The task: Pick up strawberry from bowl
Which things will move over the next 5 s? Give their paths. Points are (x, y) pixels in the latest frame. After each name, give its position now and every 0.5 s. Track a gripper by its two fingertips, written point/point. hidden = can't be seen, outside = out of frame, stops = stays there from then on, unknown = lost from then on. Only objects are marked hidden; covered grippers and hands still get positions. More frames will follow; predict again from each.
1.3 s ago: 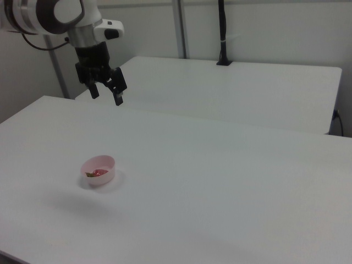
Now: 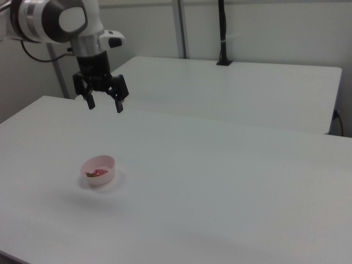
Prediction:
red strawberry: (98, 174) (98, 174) (98, 174) (98, 174) (98, 174) (96, 173) (95, 173) (92, 172) (90, 172) (93, 161) (96, 151)
gripper: (121, 111)/(95, 108) (103, 137)/(82, 133) (105, 152)/(91, 148) (108, 162)/(96, 157) (104, 173)/(93, 168) (104, 173)/(91, 168) (104, 173)/(88, 166) (101, 177)/(88, 171) (98, 176)/(92, 174) (100, 164)/(95, 161) (107, 154)/(101, 152)

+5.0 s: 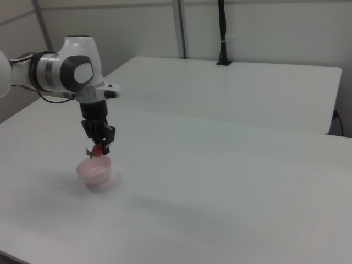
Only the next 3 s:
red strawberry: (96, 151) (115, 166) (133, 182) (144, 191) stops
gripper: (106, 154)/(101, 152) (143, 169)/(136, 167) (156, 186)/(149, 185) (164, 176)/(144, 172) (145, 131)/(128, 123) (124, 112)/(106, 104) (128, 103)/(108, 96)

